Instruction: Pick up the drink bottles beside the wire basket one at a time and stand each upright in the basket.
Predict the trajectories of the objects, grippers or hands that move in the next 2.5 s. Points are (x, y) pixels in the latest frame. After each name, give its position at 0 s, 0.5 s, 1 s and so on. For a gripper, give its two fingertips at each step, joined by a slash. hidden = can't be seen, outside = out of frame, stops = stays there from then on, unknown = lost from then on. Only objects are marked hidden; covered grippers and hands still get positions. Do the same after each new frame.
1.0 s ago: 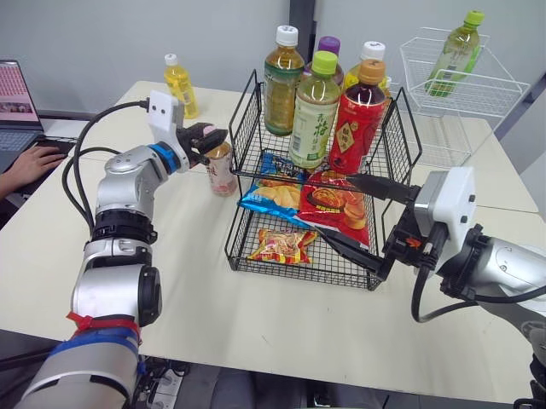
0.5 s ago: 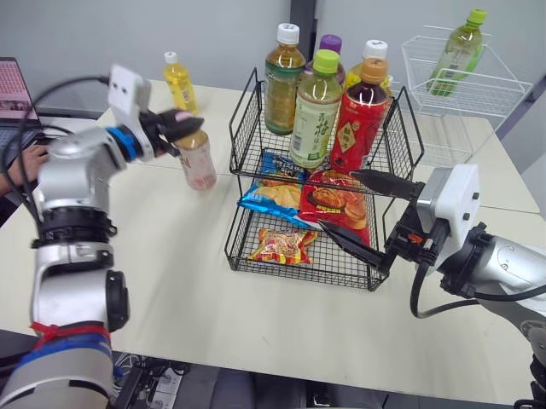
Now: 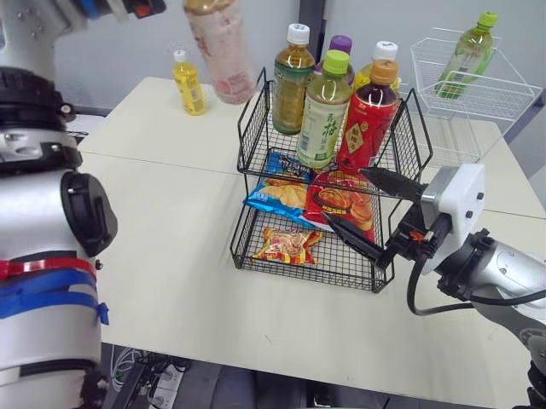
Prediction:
pink-capped peach drink bottle: (221, 45) (270, 72) (272, 83) (273, 94) (275, 102) (279, 102)
left gripper: outside (289, 3)/(275, 0) (272, 22)/(255, 7) (254, 41)/(234, 13) (227, 74)/(203, 39) (165, 160)/(126, 142)
right gripper: (358, 170)/(322, 212) (365, 164)/(326, 204) (380, 147)/(338, 190) (395, 130)/(350, 175) (429, 114)/(380, 157) (542, 104)/(484, 127)

